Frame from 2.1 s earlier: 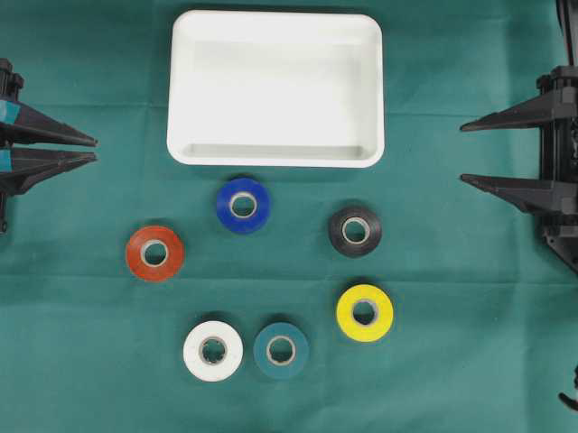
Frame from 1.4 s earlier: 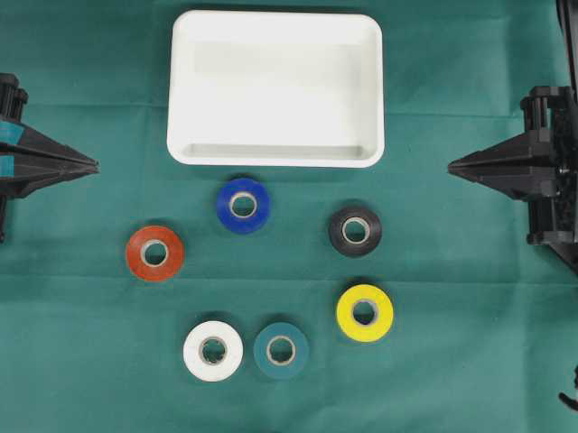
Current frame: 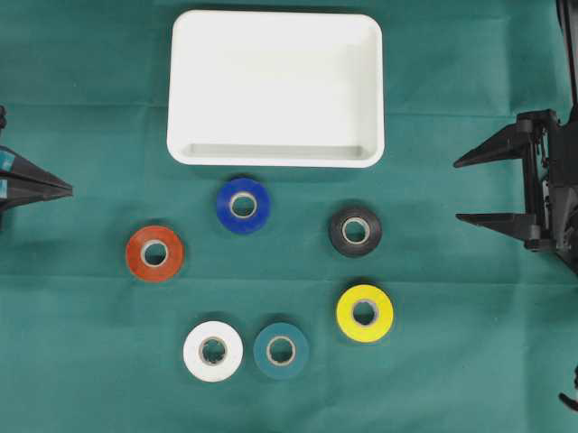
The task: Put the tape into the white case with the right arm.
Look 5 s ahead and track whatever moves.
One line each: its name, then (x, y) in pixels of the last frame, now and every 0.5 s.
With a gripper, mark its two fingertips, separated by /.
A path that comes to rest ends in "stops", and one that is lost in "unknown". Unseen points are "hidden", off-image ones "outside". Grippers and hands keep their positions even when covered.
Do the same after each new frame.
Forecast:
teal tape roll: (281, 350) (281, 350) (281, 350) (281, 350) (281, 350) (281, 350) (281, 350) (281, 350) hidden hidden (272, 340)
robot's right gripper: (465, 218)/(464, 166) (474, 252)/(464, 201) (481, 270)/(466, 223) (444, 293)/(427, 246) (362, 330)/(345, 283) (294, 357)/(279, 311) (278, 356)/(266, 311) (282, 350)/(271, 306) (277, 336)/(273, 320) (281, 330)/(279, 323) (273, 332)/(272, 326)

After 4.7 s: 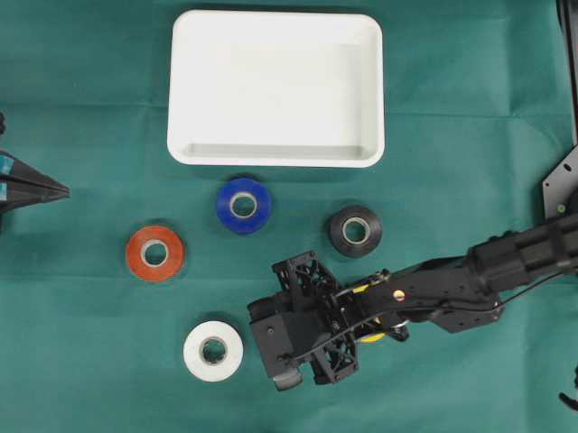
teal tape roll: hidden (272, 339) (274, 252) (276, 165) (278, 80) (285, 66) stops
robot's right gripper: (279, 331)/(277, 324) (270, 322)/(269, 316) (255, 201)/(256, 195) (277, 101)/(280, 96) (284, 62)/(287, 57) (293, 45)/(296, 39) (298, 70)/(318, 36) (351, 89)/(369, 53) (398, 117)/(414, 80) (412, 126)/(427, 89) (404, 190)/(409, 148)

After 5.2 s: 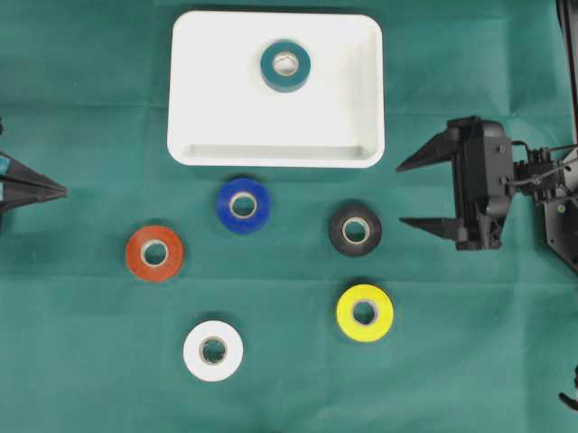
red tape roll: (154, 253) (154, 253) (154, 253) (154, 253) (154, 253) (154, 253) (154, 253) (154, 253) (154, 253) (150, 242) (144, 228)
robot's right gripper: (405, 213)/(406, 170) (406, 228)/(404, 184) (347, 229)/(346, 186) (273, 229)/(273, 187) (220, 228)/(222, 186) (171, 232)/(174, 189) (148, 240)/(151, 197) (156, 245)/(159, 203) (153, 239)/(156, 205) (154, 226)/(154, 219) (143, 215)/(144, 208)

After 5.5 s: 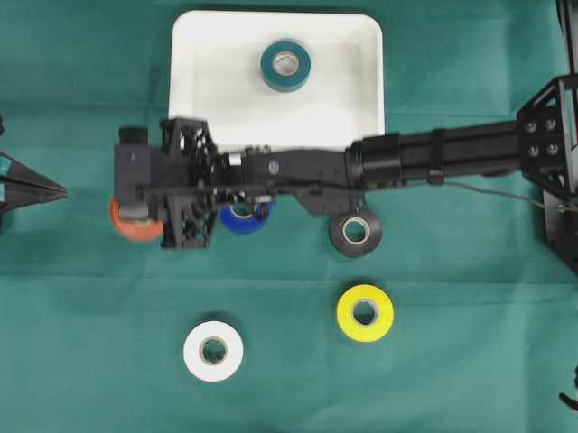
red tape roll: (138, 214) (145, 124) (195, 122) (223, 118) stops
robot's right gripper: (144, 189)/(145, 183) (154, 102)/(156, 95) (208, 95)/(211, 89) (230, 97)/(232, 91) (226, 106)/(234, 83) (252, 123)/(265, 84) (342, 146)/(353, 105) (412, 165)/(421, 125) (426, 170)/(434, 130) (434, 232)/(431, 189) (436, 235)/(433, 192)

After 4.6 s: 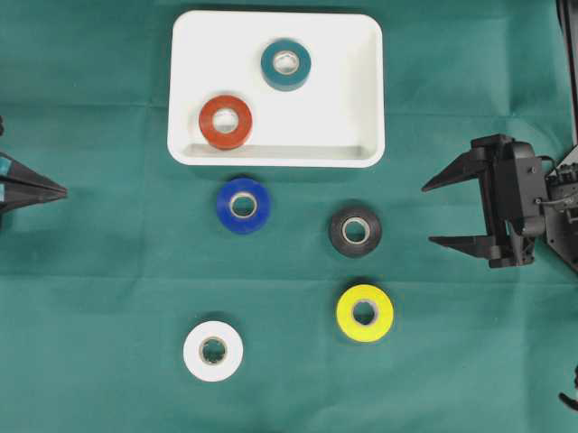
black tape roll: (355, 231) (355, 231) (355, 231) (355, 231) (355, 231) (355, 231) (352, 227) (348, 223) (344, 214) (340, 165) (339, 136)
robot's right gripper: (436, 235)/(432, 192) (432, 236)/(428, 194) (387, 239)/(384, 197) (355, 234)/(354, 193) (358, 229)/(360, 189) (355, 226)/(357, 187) (355, 211)/(356, 205) (349, 208)/(349, 202) (345, 201)/(345, 195) (343, 156)/(344, 151) (347, 114)/(349, 109)

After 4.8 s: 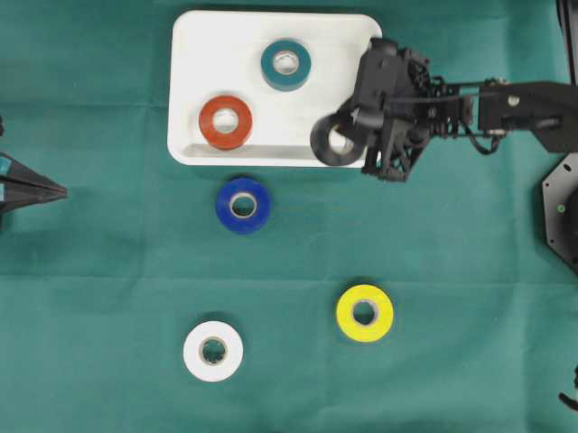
black tape roll: (338, 140) (340, 133) (335, 125) stops
robot's right gripper: (342, 121)/(344, 115) (346, 115)/(348, 110) (343, 125)/(354, 96) (359, 147)/(377, 96) (421, 158)/(438, 105) (453, 167)/(469, 115) (457, 219)/(458, 162) (472, 270)/(459, 218) (470, 274)/(456, 224) (414, 295)/(400, 246) (376, 305)/(364, 256)

